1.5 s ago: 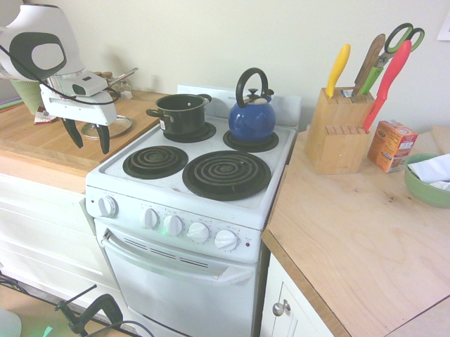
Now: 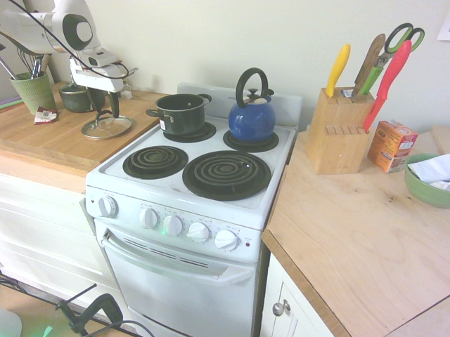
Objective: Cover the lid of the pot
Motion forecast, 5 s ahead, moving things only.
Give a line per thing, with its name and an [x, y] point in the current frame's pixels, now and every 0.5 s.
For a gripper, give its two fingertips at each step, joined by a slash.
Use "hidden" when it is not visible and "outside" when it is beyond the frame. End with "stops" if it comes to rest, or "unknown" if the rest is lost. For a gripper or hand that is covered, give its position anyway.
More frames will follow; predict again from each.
glass pot lid: [106, 126] [106, 126] [108, 126] [109, 125] [110, 124] [114, 99] [160, 91] [173, 98] [179, 98] stops
gripper: [117, 116]/[101, 112] [113, 123]/[97, 119] [112, 122]/[101, 119] [110, 121]/[106, 120] [110, 118]/[110, 118] [116, 89]/[116, 89] [160, 81]/[160, 81] [175, 92]/[175, 92] [182, 89]/[182, 89] stops

